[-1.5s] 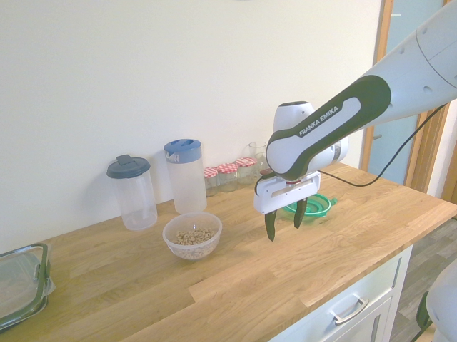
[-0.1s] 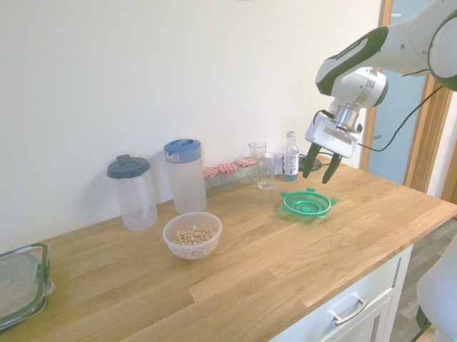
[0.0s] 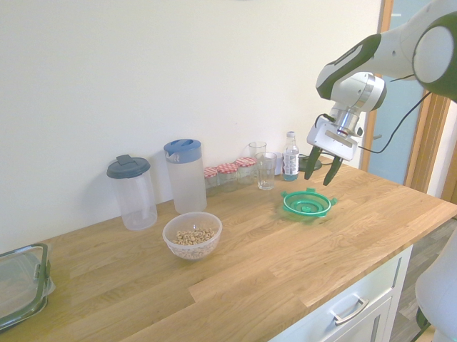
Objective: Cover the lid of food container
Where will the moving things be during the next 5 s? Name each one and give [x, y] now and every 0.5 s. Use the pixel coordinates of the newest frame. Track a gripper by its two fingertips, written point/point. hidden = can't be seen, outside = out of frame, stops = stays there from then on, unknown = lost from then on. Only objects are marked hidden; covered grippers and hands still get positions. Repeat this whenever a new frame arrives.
green round lid: [307, 204] [307, 204] [307, 204] [307, 204] [307, 204] [305, 205] [301, 206] [298, 203] [298, 187] [298, 170] [287, 164]
robot gripper: [306, 180]/[325, 185] [307, 184]/[325, 191] [308, 189]/[325, 196] [308, 192]/[324, 199] [306, 193]/[323, 200] [306, 196]/[319, 201] [306, 200]/[314, 201] [305, 199]/[309, 198] [304, 180]/[308, 178] [303, 160]/[307, 158] [290, 152]/[293, 151]

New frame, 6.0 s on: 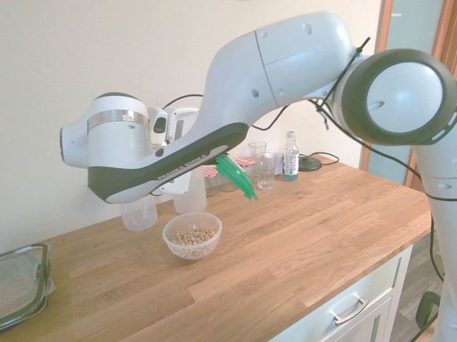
green round lid: [233, 173] [213, 183] [197, 199] [198, 198] [196, 202] [198, 206] [196, 213] [192, 218] [189, 224] [188, 230] [188, 230]
robot gripper: [226, 157]/[224, 162] [202, 172]/[200, 177] [184, 191]/[182, 196] [184, 190]/[182, 195] [182, 195]/[181, 200] [182, 200]/[182, 205] [180, 207]/[180, 213] [175, 208]/[177, 223] [167, 207]/[171, 241] [164, 217]/[163, 253] [173, 220]/[160, 254]

